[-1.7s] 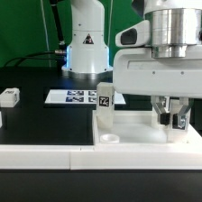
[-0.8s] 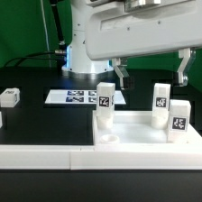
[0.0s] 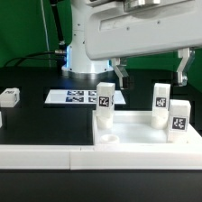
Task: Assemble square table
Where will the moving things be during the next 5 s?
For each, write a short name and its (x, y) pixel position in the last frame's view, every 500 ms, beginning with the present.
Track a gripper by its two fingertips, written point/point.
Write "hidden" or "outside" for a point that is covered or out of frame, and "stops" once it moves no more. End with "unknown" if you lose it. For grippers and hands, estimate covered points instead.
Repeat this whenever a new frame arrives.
gripper: (131, 88)/(175, 85) (131, 88)/(175, 85) (131, 88)/(175, 85) (131, 88)/(175, 85) (131, 88)/(175, 85) (79, 71)/(119, 67) (67, 72)/(110, 70) (42, 76)/(79, 76) (10, 78)/(44, 77) (4, 80)/(36, 79) outside/(14, 86)

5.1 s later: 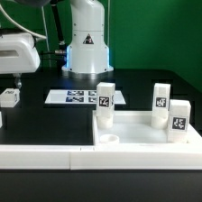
white table leg: (9, 98) (9, 98) (9, 98) (9, 98) (9, 98) (7, 98) (7, 98) (10, 74) (11, 70) (31, 73) (63, 82)
gripper: outside/(12, 88) outside/(19, 87) outside/(13, 90) outside/(17, 93) outside/(18, 94) outside/(11, 95) outside/(11, 95) (3, 74)/(15, 73) (3, 60)/(15, 59) (36, 66)/(50, 68) (46, 66)/(61, 68)

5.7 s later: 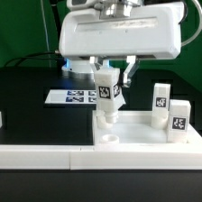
white table leg: (109, 94) (106, 102) (109, 105) (111, 109) (112, 112) (108, 112) (104, 113) (102, 116) (99, 118) stops
white square tabletop with attached legs: (142, 130) (142, 130) (142, 130) (141, 130) (140, 130) (139, 130) (137, 130) (134, 130) (133, 129) stops
gripper: (103, 84)/(120, 85) (103, 92)/(119, 93) (103, 101)/(120, 103) (106, 102)/(123, 104) (108, 102)/(126, 104) (107, 102)/(124, 104) (100, 103)/(117, 105) (96, 110)/(113, 113) (93, 110)/(114, 113) (85, 108)/(123, 114) (82, 105)/(120, 112)

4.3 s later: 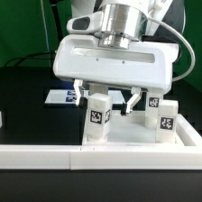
white table leg: (99, 118) (99, 118) (99, 118) (98, 118) (98, 118) (100, 118) (103, 118) (106, 119) (109, 119) (110, 120) (110, 120)
white square tabletop with attached legs: (133, 129) (133, 129) (133, 129) (133, 129) (133, 129) (133, 129) (135, 129) (137, 130) (140, 130) stops
gripper: (87, 108)/(121, 114) (85, 108)/(123, 114) (67, 96)/(106, 101) (68, 91)/(106, 96) (80, 106)/(119, 112) (87, 107)/(112, 111) (92, 108)/(107, 111) (94, 109)/(99, 114) (99, 108)/(98, 112) (95, 102)/(120, 106) (91, 111)/(131, 111)

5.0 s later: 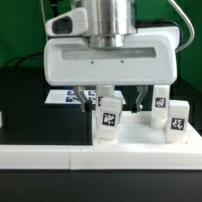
gripper: (91, 111)/(131, 111) (96, 113)/(128, 114) (104, 112)/(118, 116) (111, 113)/(112, 119) (100, 113)/(119, 121) (93, 115)/(128, 120) (93, 117)/(131, 118) (104, 116)/(120, 119) (108, 116)/(114, 121) (112, 116)/(109, 122) (104, 117)/(119, 125)

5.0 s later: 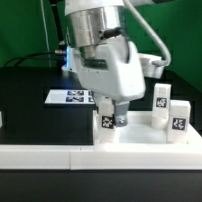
gripper: (104, 117)/(119, 125) (93, 119)/(123, 123) (91, 121)/(125, 121) (100, 120)/(114, 122) (110, 119)/(110, 125) (112, 118)/(107, 128) (103, 119)/(121, 126) (90, 121)/(126, 123) (95, 121)/(114, 122) (99, 120)/(109, 124) (109, 119)/(105, 125)

